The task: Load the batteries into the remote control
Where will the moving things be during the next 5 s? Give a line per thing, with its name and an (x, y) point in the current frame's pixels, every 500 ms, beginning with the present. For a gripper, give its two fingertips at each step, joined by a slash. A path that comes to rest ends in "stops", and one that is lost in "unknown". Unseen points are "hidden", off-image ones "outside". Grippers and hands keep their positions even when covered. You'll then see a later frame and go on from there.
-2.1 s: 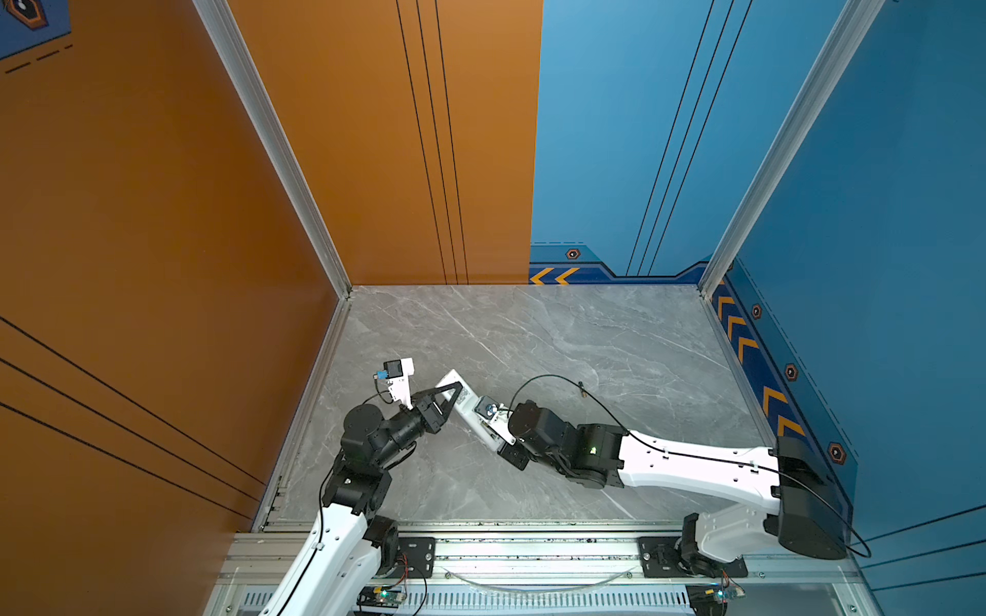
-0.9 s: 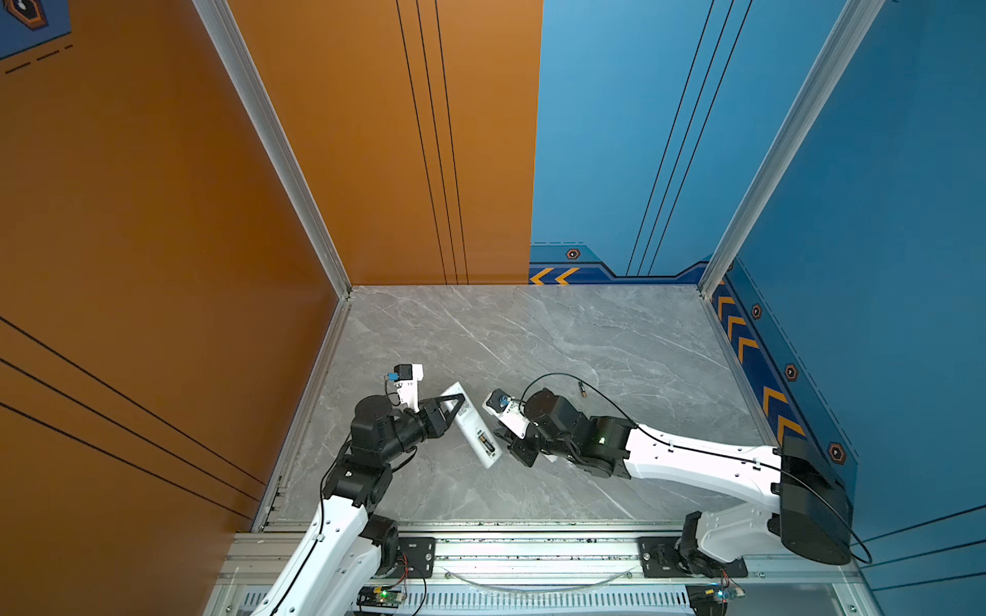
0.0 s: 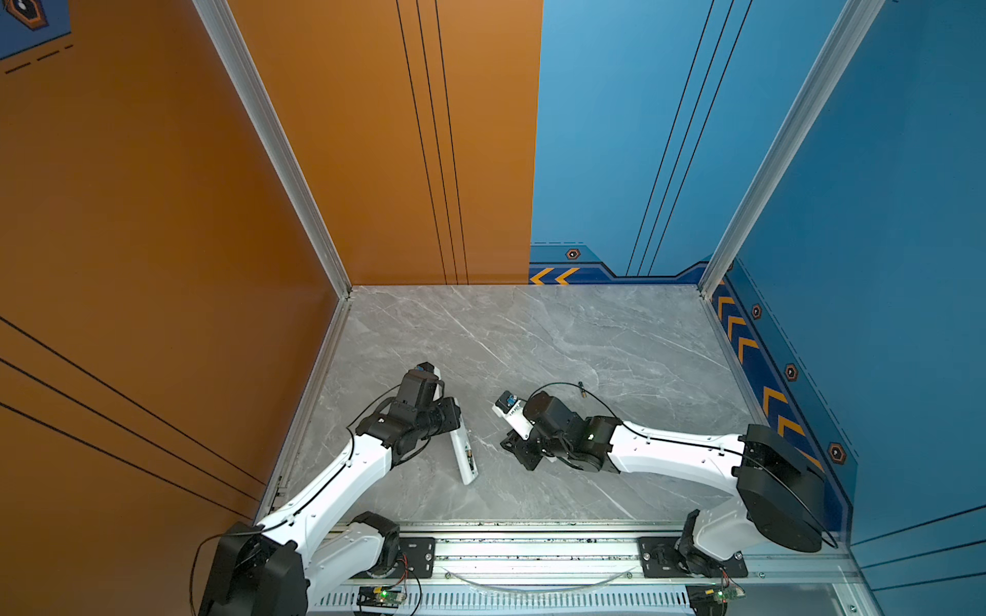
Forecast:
white remote control: (461, 445) (460, 442) (459, 442) (459, 446) (459, 447) (458, 447) (459, 442) (463, 432) (471, 417) stops
small black battery: (468, 462) (467, 458) (466, 458) (467, 461) (468, 462) (467, 460) (469, 459) (475, 451) (485, 438) (491, 433) (491, 432)
robot's left gripper: (453, 413)/(459, 411) (455, 408)/(462, 406) (454, 409)/(461, 408) (454, 412)/(460, 410) (455, 413)/(462, 411) (453, 413)/(459, 411) (452, 413)/(459, 411) (452, 405)/(457, 403) (462, 388)/(466, 387) (468, 382)/(471, 382) (467, 381)/(470, 381)
robot's right gripper: (503, 444)/(509, 437) (496, 457)/(506, 448) (484, 456)/(494, 450) (465, 454)/(475, 449) (465, 454)/(472, 451) (466, 454)/(469, 453) (470, 451)/(472, 450) (473, 443)/(475, 441) (485, 430)/(487, 427) (492, 428)/(493, 425) (489, 421)/(491, 419)

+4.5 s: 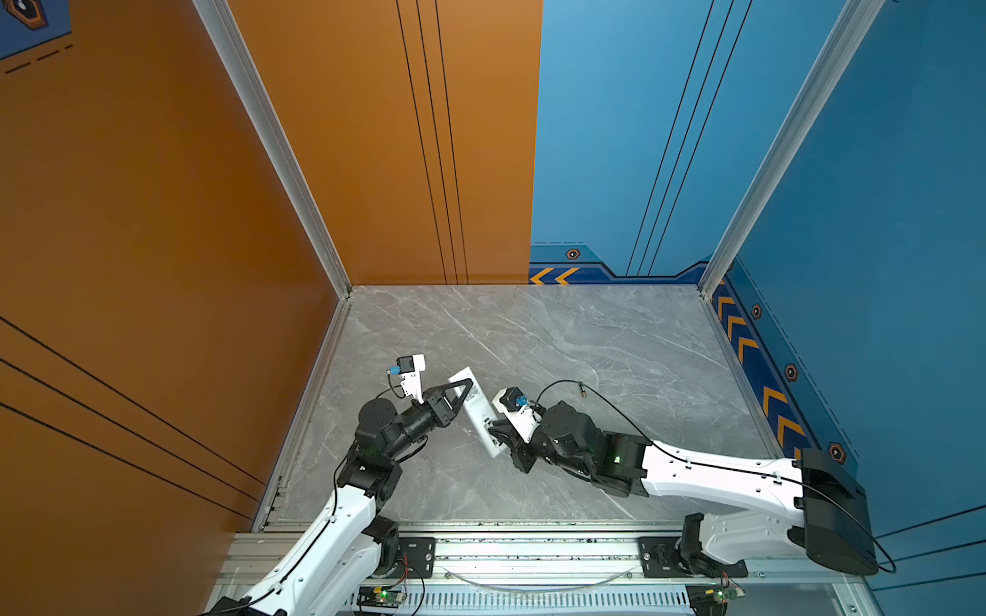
robot's right gripper: (492, 428)/(493, 425) (489, 421)/(491, 419) (487, 423)/(488, 421) (485, 422)/(487, 420) (484, 422)/(486, 420) (483, 423)/(487, 419) (482, 425)/(487, 419) (481, 428)/(488, 419) (483, 434)/(493, 421) (489, 430)/(499, 415) (514, 442)/(522, 417)

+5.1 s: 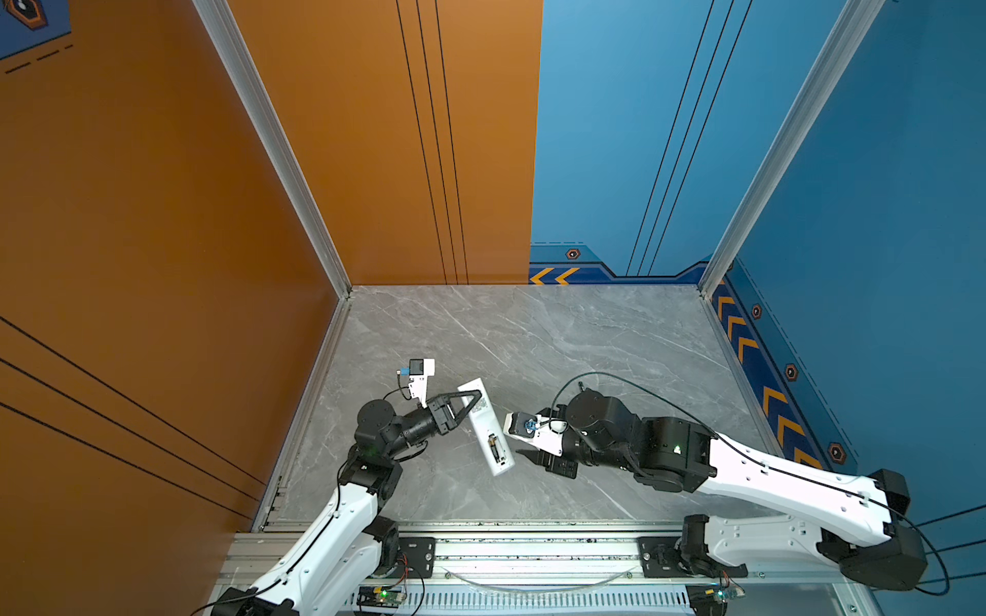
robot's right gripper: (518, 449)/(524, 423) (510, 456)/(510, 439) (503, 453)/(502, 438) (501, 454)/(500, 441) (497, 453)/(496, 440) stops

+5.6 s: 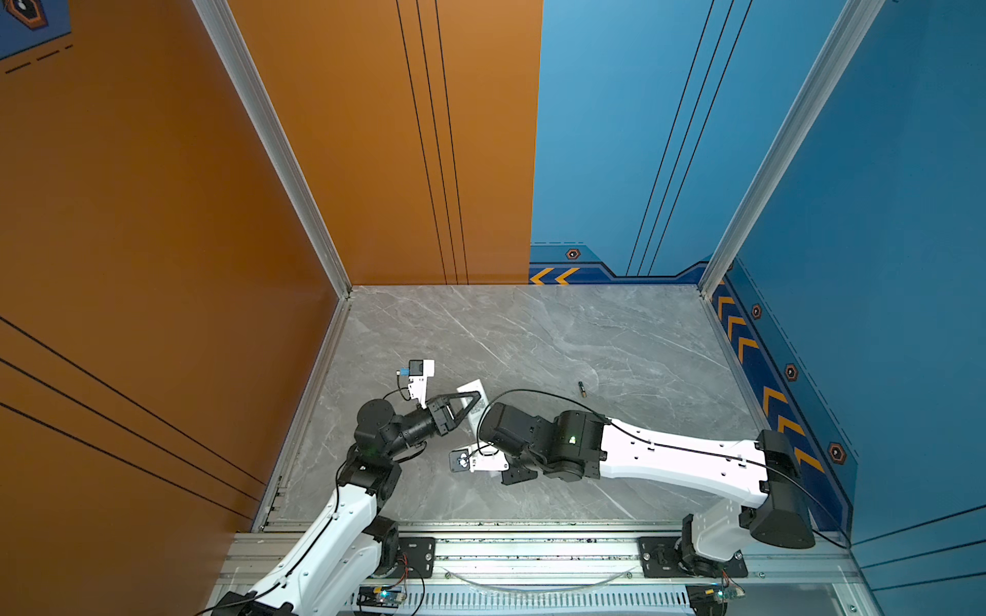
robot's right gripper: (494, 452)/(493, 443) (507, 441)/(509, 421) (539, 389)/(554, 371) (568, 382)/(587, 373) (580, 386)/(603, 377) (580, 393)/(602, 386) (578, 400)/(597, 395) (576, 396)/(590, 392) stops

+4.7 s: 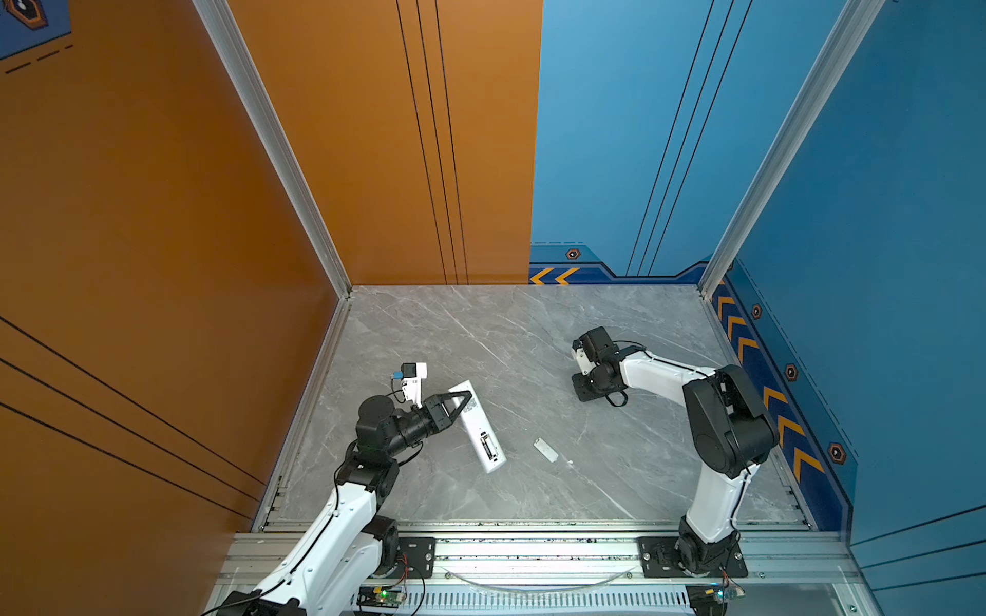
robot's right gripper: (579, 393)/(586, 391) (580, 390)/(583, 390) (569, 395)/(571, 395) (549, 410)/(551, 408) (546, 413)/(548, 411) (544, 419)/(550, 415) (546, 419)/(550, 417) (547, 418)/(549, 417) (541, 415)/(543, 414) (535, 424)/(537, 422) (521, 433)/(523, 432)

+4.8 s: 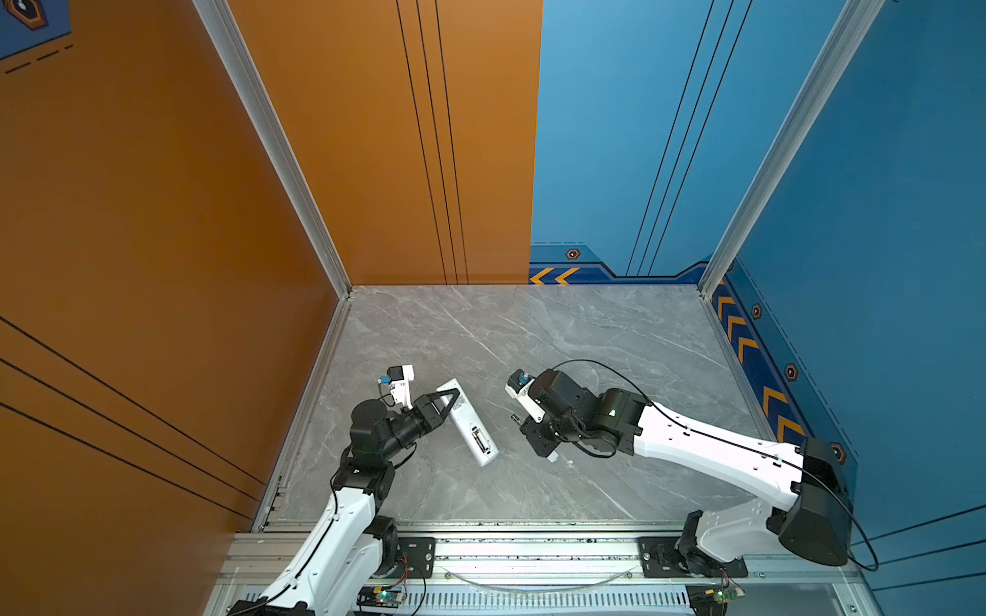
small black battery: (516, 420) (503, 429) (492, 435) (482, 440) (479, 440) (476, 440) (475, 440) (475, 439) (475, 439) hidden (482, 447)
robot's right gripper: (524, 428)/(526, 427) (512, 438)/(514, 436) (497, 444)/(499, 442) (492, 447)/(493, 445) (491, 449)/(492, 447) (487, 447)/(489, 445) (484, 446)/(486, 444) (482, 447)/(486, 443) (480, 448)/(486, 441) (477, 451)/(488, 440) (482, 440)/(494, 423)

